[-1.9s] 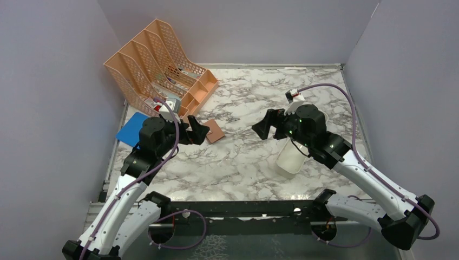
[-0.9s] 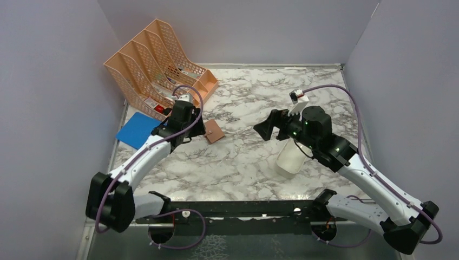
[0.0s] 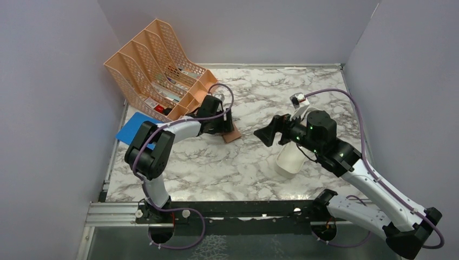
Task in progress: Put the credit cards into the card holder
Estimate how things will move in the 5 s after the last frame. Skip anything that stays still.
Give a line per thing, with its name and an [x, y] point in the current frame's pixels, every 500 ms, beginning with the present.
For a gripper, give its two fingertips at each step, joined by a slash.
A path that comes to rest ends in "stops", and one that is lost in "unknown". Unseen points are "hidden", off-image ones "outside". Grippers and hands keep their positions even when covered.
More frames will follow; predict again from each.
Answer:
brown card holder: [229, 132] [243, 131] [243, 132] [242, 132] [244, 137] [246, 143] [246, 149] [237, 149] [233, 149] [229, 147] [225, 147]
robot's left gripper: [220, 130]/[233, 129] [232, 127]/[242, 127] [209, 130]/[222, 129] [197, 133]/[212, 134] [192, 131]/[207, 132] [195, 135]/[207, 135] [209, 139]/[219, 139] [217, 150]/[225, 149] [223, 141]/[229, 141] [228, 146]/[228, 146] [223, 145]/[224, 145]
robot's right gripper: [255, 132]/[271, 126] [253, 131]/[270, 127] [249, 129]/[259, 132] [241, 126]/[249, 132] [240, 132]/[247, 136] [251, 137]/[251, 137] [243, 135]/[243, 135] [234, 135]/[234, 135] [228, 132]/[228, 132] [225, 132]/[226, 131] [234, 132]/[241, 134]

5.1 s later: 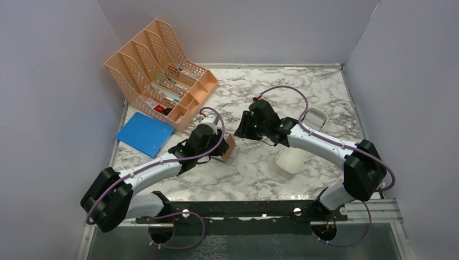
brown card holder: [224, 147] [227, 149] [228, 149] [231, 151] [233, 153] [234, 154] stops
robot's left gripper: [224, 145]/[228, 145] [233, 146]/[239, 147] [238, 149]/[243, 150] [239, 153]/[244, 154] [214, 145]/[224, 143] [218, 150]/[230, 148] [220, 150]/[227, 149] [224, 150]/[227, 150] stops
robot's right gripper: [236, 134]/[243, 135] [239, 138]/[246, 141] [237, 137]/[245, 140] [239, 144]/[243, 145] [244, 149]/[244, 149] [241, 148]/[241, 148] [241, 148]/[241, 148] [241, 149]/[241, 149] [239, 150]/[243, 150] [232, 143]/[240, 143] [231, 153]/[236, 153]

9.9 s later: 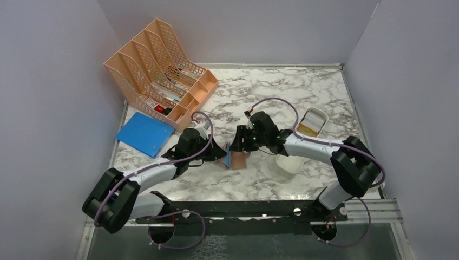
robot's left gripper: [226, 153]/[226, 153] [226, 152]/[226, 152] [226, 151]/[226, 151] [217, 153]/[220, 153] [214, 155]/[223, 153] [213, 151]/[221, 150] [215, 152]/[217, 151] [216, 152]/[221, 151] [221, 153]/[221, 153] [225, 151]/[225, 151] [225, 155]/[225, 155]
robot's right gripper: [230, 149]/[238, 149] [230, 151]/[238, 151] [234, 154]/[242, 154] [239, 155]/[245, 155] [240, 155]/[245, 155] [239, 155]/[244, 154] [239, 154]/[244, 154] [242, 139]/[248, 138] [268, 120]/[274, 116] [296, 117]/[304, 113] [302, 125]/[310, 120]

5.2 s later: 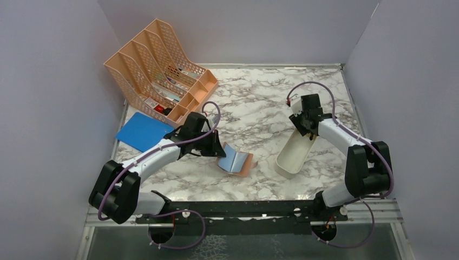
gold credit card: [308, 131] [307, 131] [307, 130] [308, 129] [305, 124] [296, 114] [281, 119] [261, 136] [245, 149] [245, 149] [248, 153]
robot's right gripper: [303, 129]/[310, 124] [307, 128]/[313, 123] [309, 125]/[311, 124] [309, 124]/[309, 124] [308, 119]/[308, 119] [305, 104]/[305, 104] [279, 121]/[279, 121] [255, 141]/[255, 141] [247, 144]/[247, 144] [247, 145]/[247, 145] [251, 153]/[251, 153]

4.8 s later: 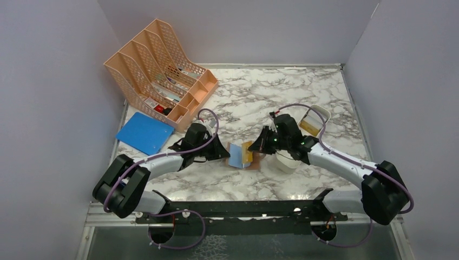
gold credit card: [247, 152] [248, 155] [247, 155] [246, 154] [245, 157] [243, 158] [242, 158] [242, 158] [240, 159] [236, 160] [235, 160]
robot's left gripper: [229, 155]/[230, 155] [220, 158]/[224, 157] [224, 154]/[225, 154] [223, 160]/[223, 160] stops
robot's right gripper: [249, 149]/[249, 149] [250, 153]/[250, 153] [248, 152]/[248, 152] [247, 151]/[247, 151] [245, 154]/[245, 154] [244, 155]/[244, 155] [243, 156]/[248, 157] [245, 156]/[251, 157] [238, 158]/[244, 159] [235, 160]/[239, 161] [235, 161]/[238, 162]

